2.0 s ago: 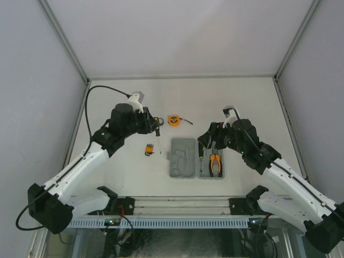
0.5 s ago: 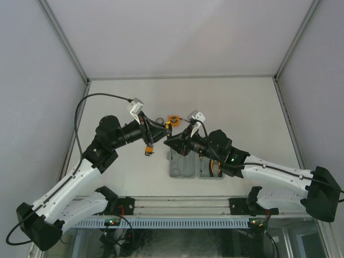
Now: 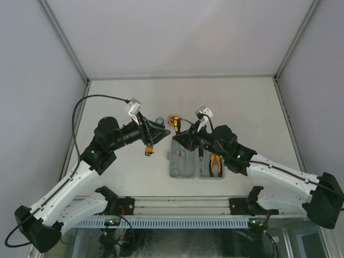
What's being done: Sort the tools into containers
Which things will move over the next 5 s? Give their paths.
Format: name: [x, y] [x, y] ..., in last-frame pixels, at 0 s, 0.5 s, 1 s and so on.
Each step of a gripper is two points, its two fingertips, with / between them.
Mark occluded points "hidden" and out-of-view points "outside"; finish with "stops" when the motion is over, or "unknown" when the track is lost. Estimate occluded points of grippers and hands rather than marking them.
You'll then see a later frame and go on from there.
black and yellow screwdriver: [178, 132] [190, 133] [197, 143] [195, 146] [189, 142] [180, 145] [180, 144] [180, 143] [179, 142] [173, 139] [163, 130]
robot's left gripper: [166, 127]/[170, 131] [157, 125]/[164, 127] [155, 124]/[163, 127] [158, 131]/[166, 134] [163, 135]/[169, 139] [169, 138]/[176, 143] [172, 141]/[178, 145] [176, 145]/[178, 147] [176, 146]/[178, 148] [171, 144]/[174, 146] [161, 134]/[164, 136]
robot's right gripper: [174, 136]/[175, 135] [186, 135]/[187, 134] [192, 143]/[193, 141] [193, 144]/[193, 143] [189, 139]/[189, 138] [180, 141]/[179, 140] [178, 140]/[177, 139] [178, 139]/[178, 138] [179, 140]/[177, 137] [182, 143]/[179, 133] [185, 143]/[191, 127]

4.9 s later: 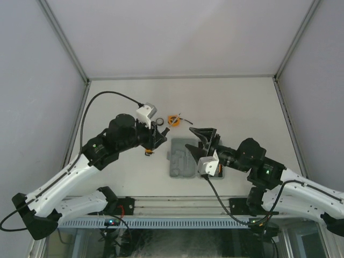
black and yellow screwdriver: [166, 132] [156, 125] [149, 121] [150, 124] [147, 121] [143, 119] [143, 119] [143, 119] [147, 121] [151, 123] [156, 126]
robot's left gripper: [163, 136]/[166, 138] [154, 131]/[158, 132] [146, 126]/[150, 127] [148, 131]/[151, 131] [144, 126]/[148, 126] [142, 125]/[146, 125] [141, 124]/[145, 124] [142, 124]/[146, 124] [148, 130]/[152, 130] [153, 130]/[156, 131] [155, 131]/[158, 133]
robot's right gripper: [185, 143]/[189, 129] [187, 135]/[197, 122] [197, 128]/[211, 127] [204, 130]/[219, 136] [212, 129]/[226, 136] [218, 125]/[233, 131] [201, 125]/[216, 128] [177, 130]/[193, 131] [167, 127]/[181, 129] [160, 123]/[168, 126] [155, 128]/[160, 130]

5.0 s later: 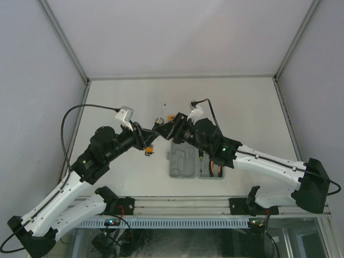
black and yellow screwdriver: [156, 126] [157, 128] [159, 130] [159, 130] [161, 129] [181, 121] [202, 127] [212, 145] [210, 155] [208, 159] [207, 160]
robot's left gripper: [155, 132]/[158, 133] [157, 133]/[160, 135] [158, 134]/[161, 136] [158, 134]/[161, 136] [158, 134]/[161, 136] [157, 134]/[163, 138] [156, 135]/[163, 138] [145, 132]/[153, 133] [147, 135]/[154, 135] stops
robot's right gripper: [155, 128]/[160, 130] [156, 128]/[160, 129] [158, 126]/[162, 128] [159, 127]/[160, 127] [161, 127]/[162, 127] [182, 119]/[183, 119] [204, 125]/[205, 125] [214, 142]/[215, 142] [210, 152]/[211, 153] [208, 157]/[209, 157] [206, 157]/[207, 157]

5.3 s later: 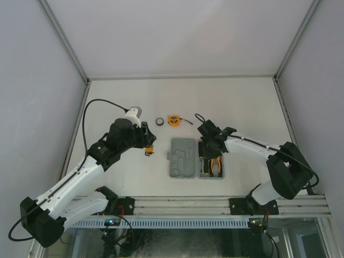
black and yellow screwdriver: [206, 161] [206, 161] [206, 161] [206, 161] [205, 161] [201, 160] [197, 158] [193, 157] [190, 155] stops
grey plastic tool case: [197, 158] [197, 158] [197, 158] [197, 158] [196, 158] [191, 158] [188, 157] [184, 155] [181, 154] stops
orange-handled pliers: [216, 162] [216, 162] [216, 162] [216, 162] [214, 161] [210, 159] [206, 157] [202, 156] [199, 155] stops
slim black screwdriver: [201, 154] [201, 154] [201, 154] [201, 154] [200, 154] [195, 154] [191, 152] [187, 151] [184, 150] stops
robot's left gripper: [148, 136]/[155, 137] [148, 136]/[155, 137] [148, 137]/[155, 137] [148, 137]/[155, 137] [148, 137]/[155, 137] [148, 137]/[155, 137] [153, 145]/[158, 145] [157, 150]/[161, 150] [159, 153]/[161, 153] [156, 147]/[159, 147] [150, 148]/[154, 147]
robot's right gripper: [206, 158]/[207, 158] [204, 158]/[210, 158] [205, 154]/[208, 154] [206, 157]/[208, 157] [206, 158]/[206, 158] [201, 159]/[202, 159] [198, 158]/[199, 158] [193, 157]/[193, 157] stops

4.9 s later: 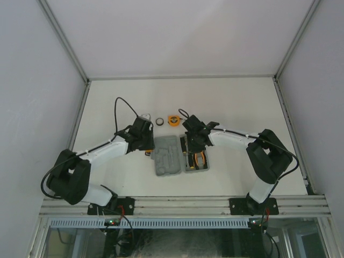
black and yellow screwdriver: [190, 155] [190, 155] [197, 157] [197, 158] [197, 158] [201, 160] [203, 162] [204, 163] [204, 164] [204, 166] [205, 170]
grey plastic tool case: [181, 154] [181, 154] [187, 156] [188, 156] [189, 156] [192, 158] [194, 160] [195, 161] [195, 162] [195, 163] [195, 165]
orange-handled pliers: [199, 155] [199, 155] [206, 156] [206, 156] [206, 156] [210, 159] [212, 162] [213, 163] [213, 164] [214, 166] [214, 170]
slim black screwdriver: [184, 150] [184, 150] [191, 152] [191, 152] [191, 152] [195, 154] [197, 156] [198, 157] [199, 158] [199, 159] [199, 162]
robot's left gripper: [150, 146]/[154, 146] [155, 149]/[157, 149] [162, 152]/[162, 152] [163, 152]/[163, 152] [163, 152]/[163, 152] [165, 153]/[165, 153] [169, 154]/[169, 154] stops
robot's right gripper: [193, 155]/[193, 155] [193, 155]/[193, 155] [199, 157]/[200, 157] [198, 158]/[199, 158] [198, 159]/[198, 159] [199, 158]/[200, 158] [202, 152]/[204, 152] [206, 153]/[207, 153] [204, 157]/[205, 157] [204, 162]/[204, 162] [205, 164]/[206, 163]

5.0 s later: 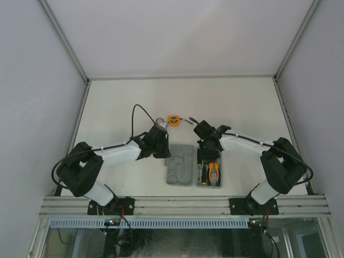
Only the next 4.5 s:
orange-handled pliers: [214, 170] [214, 170] [213, 168] [213, 167] [212, 166] stops
robot's right gripper: [205, 163]/[206, 163] [207, 153]/[209, 153] [204, 157]/[206, 157] [202, 162]/[204, 162] [201, 160]/[202, 160] [201, 161]/[202, 160] [202, 160]/[203, 160] [202, 163]/[203, 163] [202, 165]/[202, 165] [201, 167]/[202, 167]

